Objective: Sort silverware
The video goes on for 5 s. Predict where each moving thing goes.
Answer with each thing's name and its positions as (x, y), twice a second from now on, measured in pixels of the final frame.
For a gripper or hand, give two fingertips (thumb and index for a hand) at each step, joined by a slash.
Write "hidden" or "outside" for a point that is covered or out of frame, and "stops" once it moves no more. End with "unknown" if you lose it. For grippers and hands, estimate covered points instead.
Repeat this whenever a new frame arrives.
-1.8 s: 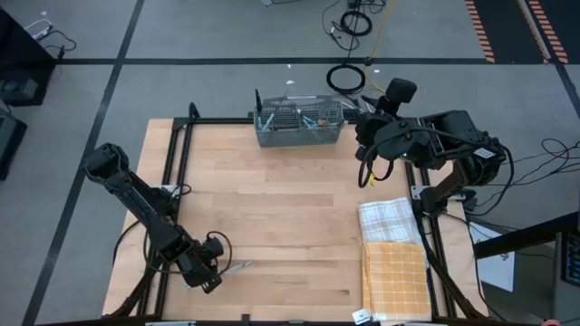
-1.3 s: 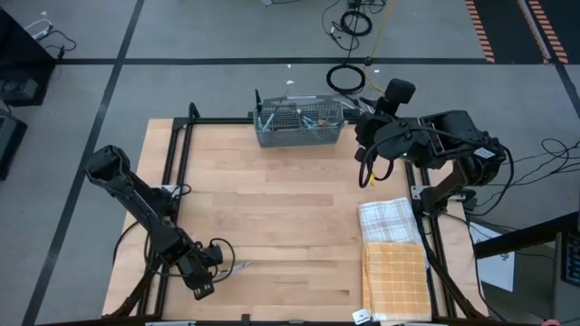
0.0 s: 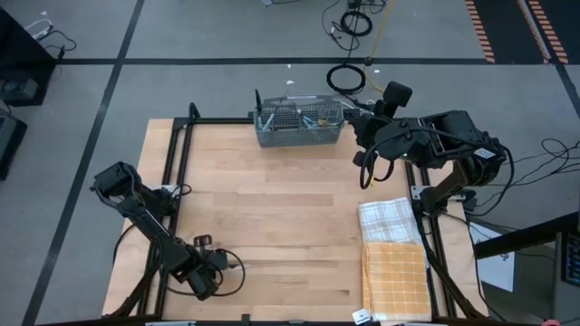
knife with light blue handle: (217, 273) (217, 273) (232, 264) (259, 236) (277, 216) (278, 213) (278, 213) (278, 212) (283, 204) (285, 174) (271, 132)
robot's left gripper: (215, 263)/(216, 270) (222, 263)/(223, 269) (231, 266)/(231, 266) (263, 230)/(263, 230) (284, 203)/(284, 203) (272, 207)/(275, 215) (280, 206)/(283, 216) (287, 206)/(290, 216) (291, 208)/(292, 208) (310, 165)/(310, 165) (281, 115)/(281, 115)
robot's right gripper: (351, 118)/(357, 105) (349, 122)/(355, 108) (349, 122)/(355, 108) (351, 122)/(356, 109) (352, 123)/(357, 109) (350, 136)/(354, 122) (350, 136)/(354, 122) (350, 136)/(354, 122) (350, 137)/(354, 123) (366, 114)/(375, 101) (384, 103)/(394, 91)

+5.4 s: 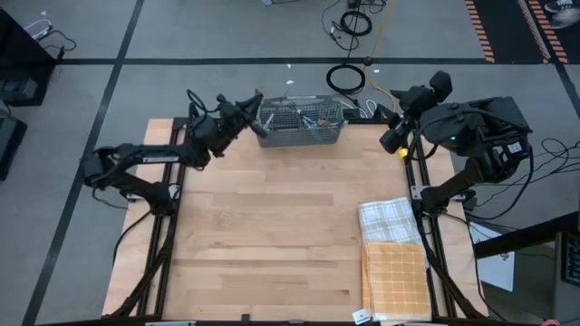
knife with light blue handle: (253, 111) (255, 96) (264, 101) (273, 107) (276, 109) stops
bystander's hand: outside outside outside outside outside outside outside (148, 37)/(156, 38) (97, 53)/(106, 53) (5, 85)/(14, 83) outside
robot's left gripper: (263, 96)/(263, 96) (260, 84)/(260, 84) (266, 84)/(266, 84) (278, 97)/(281, 99) (281, 98)/(287, 104) (264, 80)/(266, 86) (202, 92)/(207, 101) (203, 122)/(206, 128) (216, 141)/(217, 146) (224, 151)/(225, 157) (226, 157)/(228, 163)
robot's right gripper: (378, 105)/(389, 93) (373, 106)/(384, 95) (370, 108)/(380, 97) (366, 117)/(375, 105) (364, 122)/(373, 110) (368, 142)/(373, 127) (415, 137)/(420, 124) (406, 160)/(406, 149) (389, 176)/(389, 166) (371, 186)/(372, 177) (370, 177)/(373, 170)

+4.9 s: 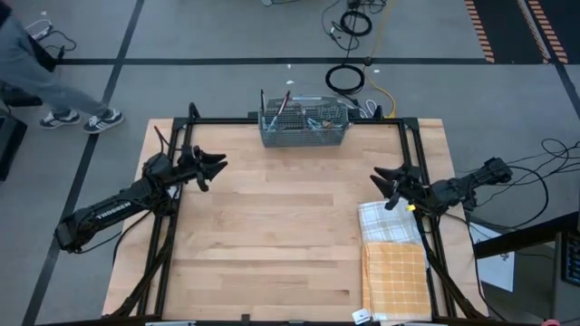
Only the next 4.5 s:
bystander's hand: outside outside outside (7, 72)/(5, 80) (58, 46)/(57, 57) (60, 53)/(58, 63) (62, 60)/(59, 69) stops

